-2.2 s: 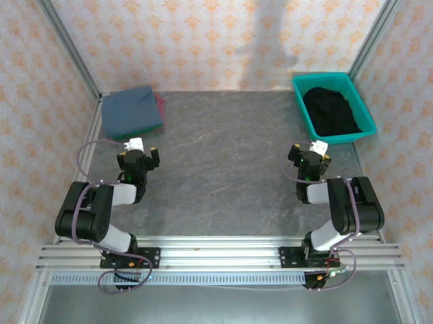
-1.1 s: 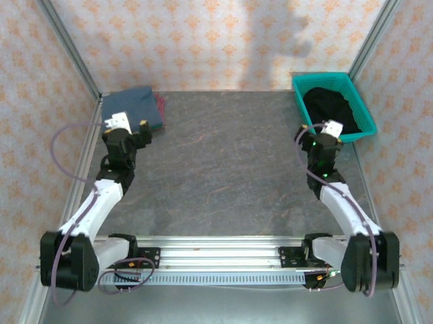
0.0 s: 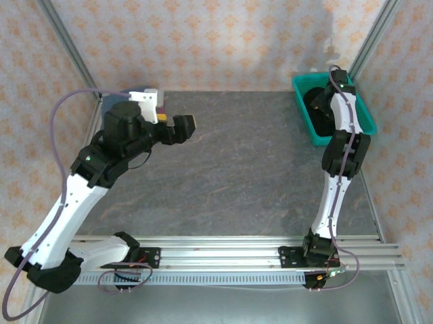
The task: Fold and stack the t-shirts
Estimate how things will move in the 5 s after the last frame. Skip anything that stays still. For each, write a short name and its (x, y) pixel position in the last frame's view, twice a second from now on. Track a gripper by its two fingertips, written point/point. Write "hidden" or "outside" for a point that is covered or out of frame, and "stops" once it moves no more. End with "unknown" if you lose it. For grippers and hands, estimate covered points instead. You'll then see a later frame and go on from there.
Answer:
black t-shirt: (331, 112) (331, 112) (326, 105) (290, 76) (240, 67) (231, 129) (226, 166) (226, 166) (225, 165) (223, 159) (222, 152)
robot's left gripper: (166, 115)/(192, 117) (134, 123)/(163, 122) (147, 122)/(176, 119) (161, 96)/(188, 92) (128, 71)/(159, 61) (152, 133)/(179, 128) (140, 193)/(164, 183) (142, 199)/(161, 189) (157, 184)/(163, 182) (191, 153)/(192, 153) (200, 122)/(208, 118)
robot's right gripper: (318, 108)/(336, 120) (322, 117)/(323, 118) (338, 71)/(338, 72) (299, 8)/(300, 8) outside (234, 105)/(243, 118) (269, 167)/(286, 174) (265, 181)/(281, 188) (263, 181)/(278, 188) (248, 185)/(257, 188) (209, 169)/(214, 178)

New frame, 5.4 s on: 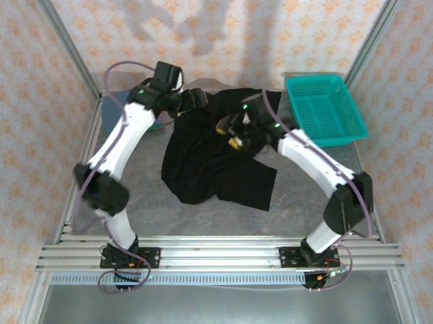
robot's left gripper: (186, 109)/(203, 102) (188, 179)/(199, 175) (183, 177)/(189, 175) (179, 144)/(185, 143) (185, 124)/(200, 122) (165, 184)/(182, 177) (178, 209)/(189, 203) (189, 200)/(189, 200) (151, 206)/(151, 206) (140, 208)/(140, 208) (136, 198)/(136, 198)
robot's right gripper: (220, 131)/(230, 141) (254, 132)/(263, 134) (250, 132)/(257, 134) (258, 159)/(264, 161) (229, 166)/(239, 175) (287, 155)/(302, 166) (307, 178)/(321, 190) (303, 178)/(313, 189) (314, 183)/(314, 183) (321, 195)/(321, 195) (320, 188)/(320, 188)

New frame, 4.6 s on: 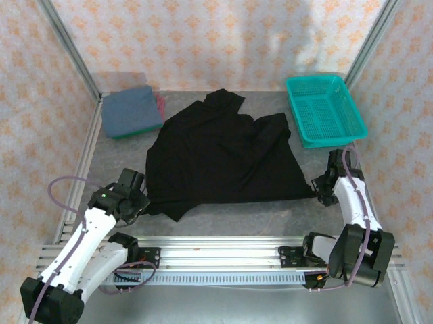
black t-shirt: (222, 157) (221, 142) (227, 108) (210, 118) (224, 87) (222, 80) (213, 124) (211, 152) (210, 153) (210, 153) (216, 154)
robot's left gripper: (139, 207)/(139, 207) (129, 166)/(129, 166) (87, 74)/(87, 74) (100, 14)/(100, 14) outside outside (134, 184)/(138, 180) (108, 193)/(127, 171) (126, 186)/(139, 173) (125, 196)/(134, 186) (118, 201)/(127, 188)
robot's right gripper: (321, 195)/(322, 195) (317, 161)/(317, 161) (356, 57)/(356, 57) (364, 28)/(364, 28) (343, 17)/(343, 17) (335, 27)/(335, 27) (302, 168)/(304, 174) (306, 169)/(313, 184) (277, 178)/(283, 186) (274, 189)/(277, 193) (290, 188)/(292, 190)

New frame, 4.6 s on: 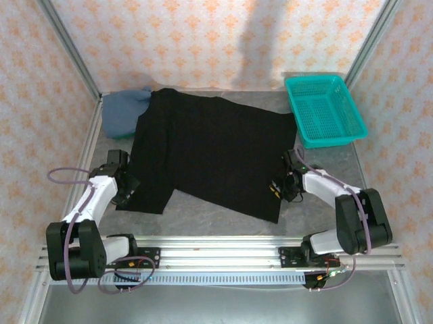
black t-shirt: (210, 153) (217, 154) (219, 154) (220, 155) (221, 156) (224, 160) (226, 163) (227, 163) (228, 160) stops
robot's left gripper: (125, 199)/(133, 189) (117, 202)/(127, 190) (124, 212)/(135, 196) (129, 218)/(142, 205) (140, 210)/(143, 206) (143, 204)/(143, 204) (135, 198)/(135, 198) (133, 211)/(133, 211) (137, 177)/(137, 177) (150, 155)/(150, 155) (169, 135)/(169, 135)
robot's right gripper: (274, 190)/(277, 193) (295, 190)/(298, 192) (307, 181)/(316, 190) (299, 196)/(310, 208) (293, 213)/(302, 225) (294, 214)/(296, 217) (309, 204)/(309, 204) (320, 213)/(320, 214) (316, 198)/(316, 198) (315, 191)/(315, 192) (312, 190)/(313, 191)

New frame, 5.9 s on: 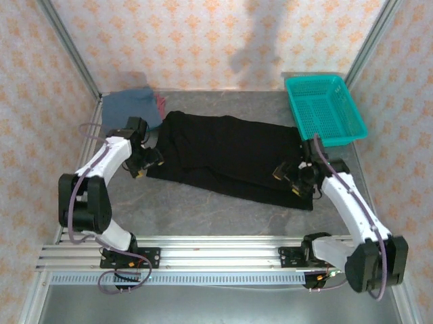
black t-shirt: (230, 159) (229, 162) (227, 165) (226, 167) (224, 167) (222, 168) (221, 168) stops
robot's left gripper: (142, 172)/(158, 163) (148, 176)/(158, 170) (141, 183)/(141, 183) (133, 205)/(135, 203) (145, 195)/(158, 184) (165, 194)/(170, 188) (170, 189)/(170, 189) (173, 170)/(173, 170) (180, 148)/(180, 148) (179, 153)/(188, 148) (159, 141)/(172, 131)
robot's right gripper: (279, 176)/(294, 189) (276, 184)/(286, 191) (286, 186)/(296, 191) (286, 183)/(302, 192) (274, 165)/(295, 177) (269, 170)/(289, 182) (269, 174)/(289, 186) (269, 175)/(289, 188) (278, 184)/(298, 198) (280, 188)/(301, 202) (275, 185)/(294, 199)

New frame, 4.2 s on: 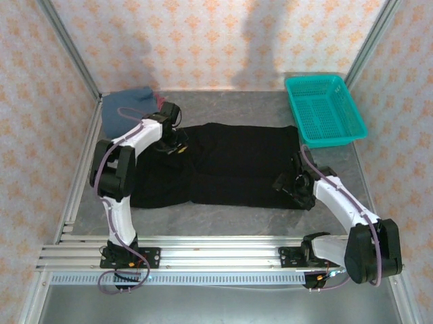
robot's left gripper: (183, 148)/(183, 148) (175, 148)/(187, 141) (156, 165)/(163, 160) (154, 176)/(157, 173) (151, 159)/(156, 154) (149, 169)/(155, 163) (154, 179)/(158, 175) (153, 179)/(158, 176) (149, 180)/(153, 176) (147, 180)/(153, 175) (140, 164)/(149, 155)
robot's right gripper: (279, 188)/(300, 202) (280, 187)/(301, 202) (269, 184)/(286, 195) (245, 173)/(261, 180) (211, 155)/(225, 161) (185, 149)/(195, 153) (182, 148)/(189, 152) (181, 152)/(185, 153) (190, 149)/(190, 149) (192, 143)/(198, 145) (240, 135)/(253, 142)

